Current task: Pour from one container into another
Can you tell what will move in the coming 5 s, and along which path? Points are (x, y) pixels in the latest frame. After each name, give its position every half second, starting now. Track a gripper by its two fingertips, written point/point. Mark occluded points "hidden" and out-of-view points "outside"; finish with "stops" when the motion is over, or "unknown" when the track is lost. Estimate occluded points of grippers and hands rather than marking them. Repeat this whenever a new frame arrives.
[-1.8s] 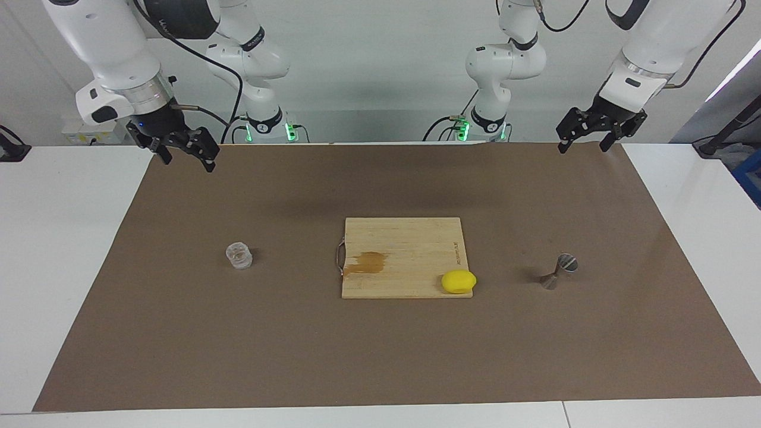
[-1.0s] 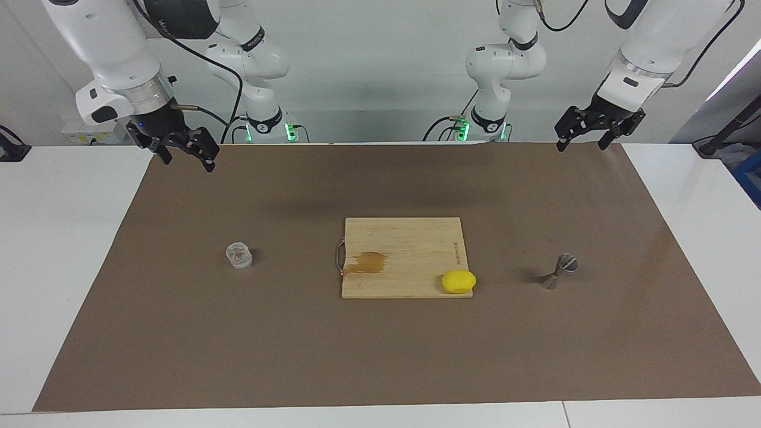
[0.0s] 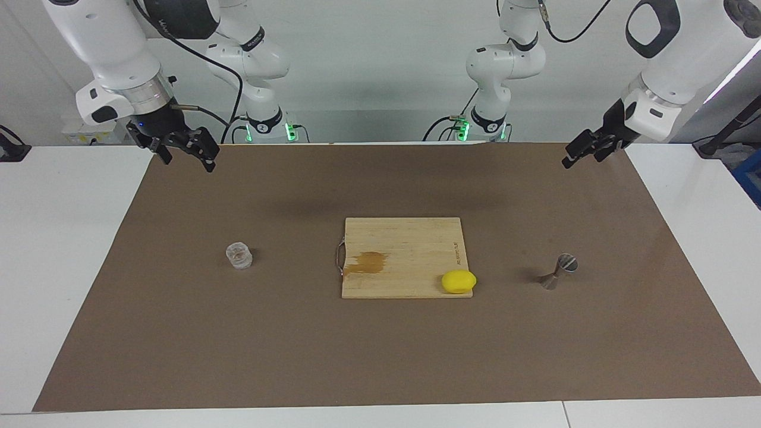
robot's left gripper: (568, 166)/(597, 160) (600, 216)/(601, 193) (609, 249)/(592, 219) (610, 273)/(584, 243) (594, 274)/(568, 244) (579, 273)/(556, 243) (574, 272)/(552, 244) (570, 270)/(552, 245) stops
robot's right gripper: (170, 161)/(210, 168) (170, 161)/(210, 168) (170, 161)/(210, 168) (170, 161)/(210, 168) (170, 161)/(210, 168) (170, 160)/(209, 168) (173, 161)/(212, 170) (177, 160)/(211, 172) (182, 157)/(209, 175) (193, 162)/(211, 187) (188, 173)/(203, 193)

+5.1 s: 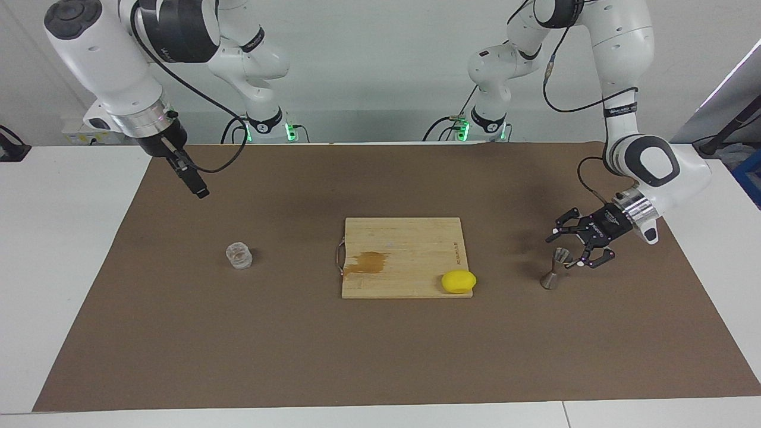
metal jigger: (554, 269) (553, 266) (546, 261) (496, 241) (424, 251) (383, 251) (380, 255) (372, 255) stops
robot's left gripper: (568, 268)/(549, 244) (564, 265)/(552, 250) (556, 259)/(545, 243) (506, 239)/(497, 222) (422, 249)/(411, 232) (379, 248)/(367, 233) (383, 256)/(371, 242) (372, 255)/(359, 242) (371, 256)/(356, 240) (373, 254)/(350, 227) (392, 247)/(375, 215)
robot's right gripper: (188, 171)/(203, 194) (198, 166)/(204, 196) (205, 176)/(206, 207) (215, 183)/(212, 213) (211, 205)/(206, 235) (204, 219)/(200, 248) (213, 234)/(211, 262) (222, 244)/(220, 272) (227, 243)/(225, 271) (235, 242)/(234, 270) (238, 243)/(235, 271)

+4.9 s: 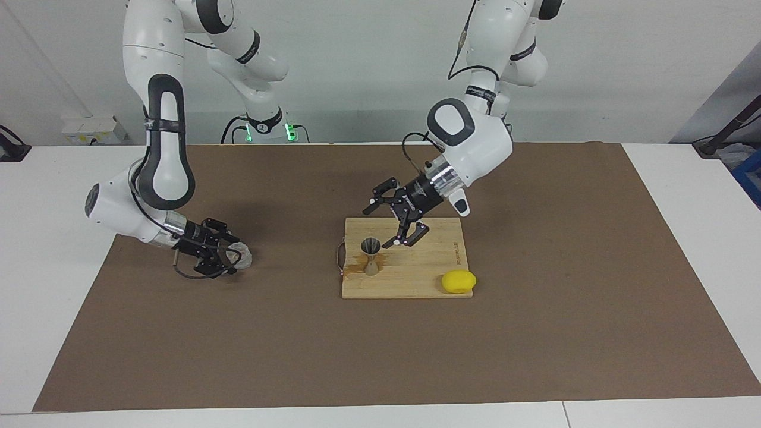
small clear cup: (239, 254) (239, 254) (239, 254) (238, 253) (249, 251) (276, 248) (310, 245) (336, 244) (349, 245) stops
robot's left gripper: (385, 247)/(366, 215) (424, 246)/(417, 214) (467, 254)/(476, 231) (517, 258)/(538, 245) (564, 235)/(597, 232) (582, 185)/(621, 185) (567, 153)/(607, 155) (570, 149)/(610, 151) (562, 147)/(602, 150) stops
robot's right gripper: (237, 243)/(235, 271) (239, 243)/(236, 271) (241, 244)/(238, 271) (243, 251)/(241, 266) (247, 249)/(245, 265) (276, 247)/(274, 263) (309, 243)/(308, 260) (335, 242)/(334, 259) (341, 245)/(341, 262) (343, 244)/(346, 261) (343, 241)/(347, 258)

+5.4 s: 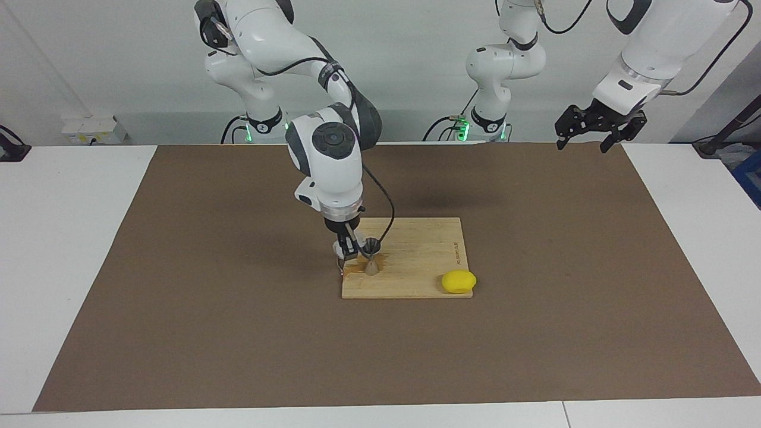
small clear cup: (348, 247) (347, 248) (348, 247) (348, 247) (350, 246) (350, 245) (350, 245) (352, 246) (350, 246) (328, 252) (289, 259)
robot's right gripper: (343, 242)/(348, 258) (342, 244)/(347, 260) (343, 243)/(350, 258) (341, 244)/(348, 260) (344, 243)/(351, 258) (345, 241)/(352, 256) (346, 240)/(352, 256) (344, 242)/(348, 258) (345, 243)/(349, 260) (324, 251)/(328, 268) (288, 258)/(287, 275)

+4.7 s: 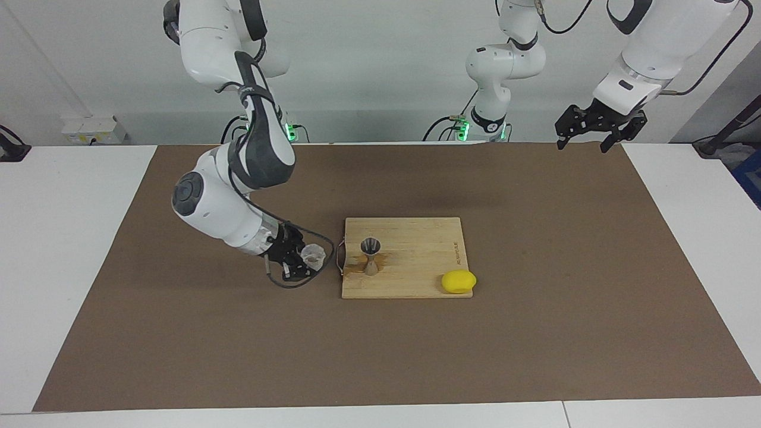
small clear cup: (313, 257) (275, 260) (251, 259) (245, 255) stops
robot's right gripper: (311, 256)/(314, 273) (275, 258)/(273, 274) (254, 256)/(249, 272) (248, 251)/(243, 267) (243, 239)/(236, 267) (222, 237)/(226, 260) (199, 236)/(224, 246) (205, 229)/(236, 233) (206, 210)/(242, 213) (190, 177)/(230, 183) (185, 156)/(225, 163)

